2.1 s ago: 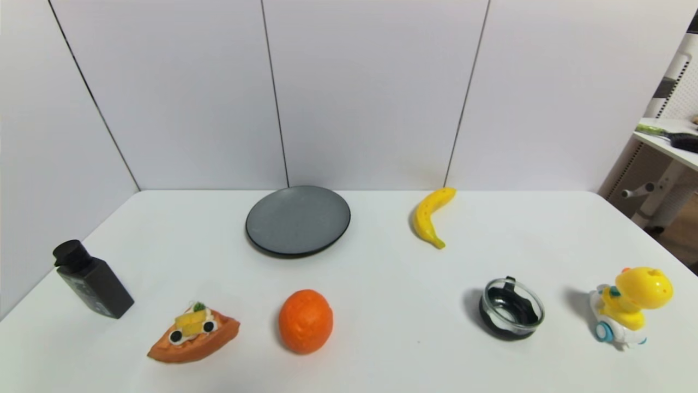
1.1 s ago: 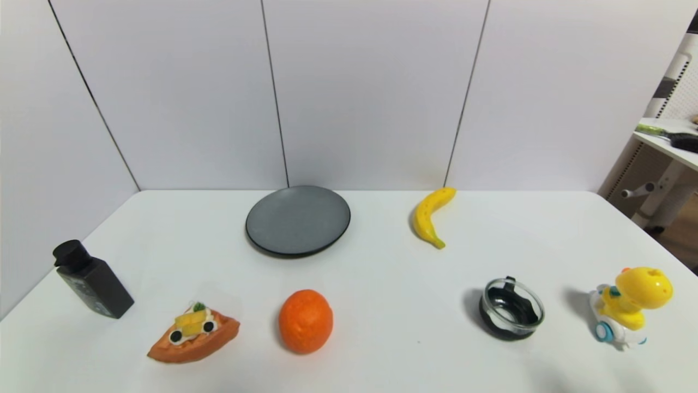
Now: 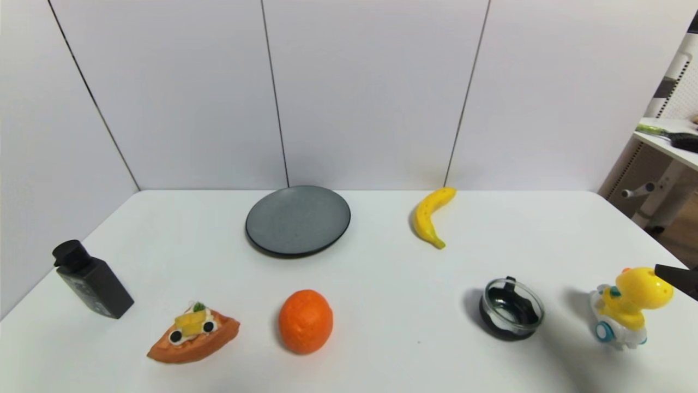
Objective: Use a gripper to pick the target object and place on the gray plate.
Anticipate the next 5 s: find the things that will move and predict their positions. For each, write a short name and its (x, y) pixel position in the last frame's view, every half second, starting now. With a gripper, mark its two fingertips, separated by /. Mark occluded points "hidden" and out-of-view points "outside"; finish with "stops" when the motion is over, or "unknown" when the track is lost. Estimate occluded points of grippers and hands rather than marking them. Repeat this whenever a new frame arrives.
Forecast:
yellow toy duck on wheels: (628, 307) (628, 307) (628, 307) (628, 307) (628, 307) (628, 307) (628, 307) (626, 304) (625, 298) (627, 296) (633, 279)
robot's right gripper: (678, 272)/outside (655, 314)/outside (636, 329)/outside (633, 332)/outside (621, 324)/(692, 328) (611, 314)/(683, 319) (604, 306)/(675, 311) (599, 299)/(669, 305) (606, 296)/(651, 300) (612, 292)/(645, 295) (615, 279)/(649, 281)

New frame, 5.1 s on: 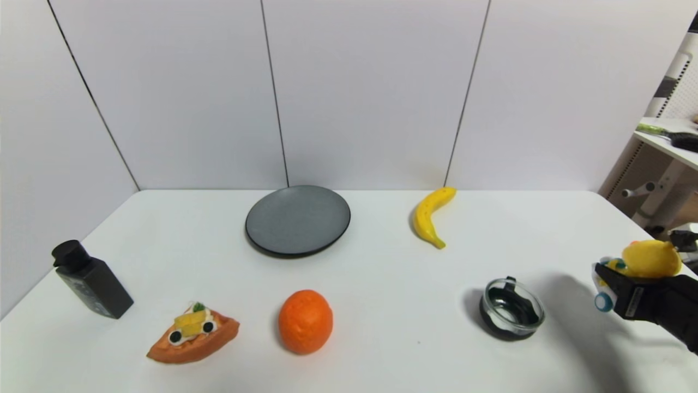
yellow toy duck on wheels: (634, 276) (559, 215) (485, 154) (398, 131) (300, 181) (286, 216) stops
robot's right gripper: (615, 272)/(647, 274) (605, 231)/(635, 230) (506, 170)/(526, 158) (364, 101)/(383, 88) (283, 193)/(297, 179) (282, 228)/(292, 215) (275, 199)/(297, 176) (294, 100)/(333, 80) (599, 180)/(626, 148) outside outside

